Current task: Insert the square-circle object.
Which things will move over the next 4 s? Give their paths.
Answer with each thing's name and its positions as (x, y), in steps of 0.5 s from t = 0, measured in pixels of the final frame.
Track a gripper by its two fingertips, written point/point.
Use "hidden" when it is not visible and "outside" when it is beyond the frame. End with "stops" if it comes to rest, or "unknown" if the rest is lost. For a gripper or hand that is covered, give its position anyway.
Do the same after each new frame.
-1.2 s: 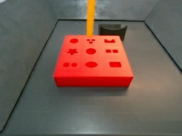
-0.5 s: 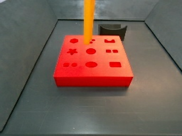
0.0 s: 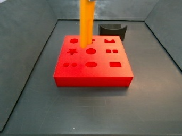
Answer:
orange square-circle peg: (87, 16) (86, 21) (86, 20) (81, 28) (75, 31) (68, 33) (65, 40) (65, 45) (65, 53)
gripper: (94, 1)/outside (91, 6)/(83, 2) (87, 6)/(84, 2) (78, 15)/(80, 10) (59, 17)/(62, 11) (63, 22)/(66, 16) (61, 30)/(64, 23) (59, 34)/(62, 28) (61, 45)/(64, 38)

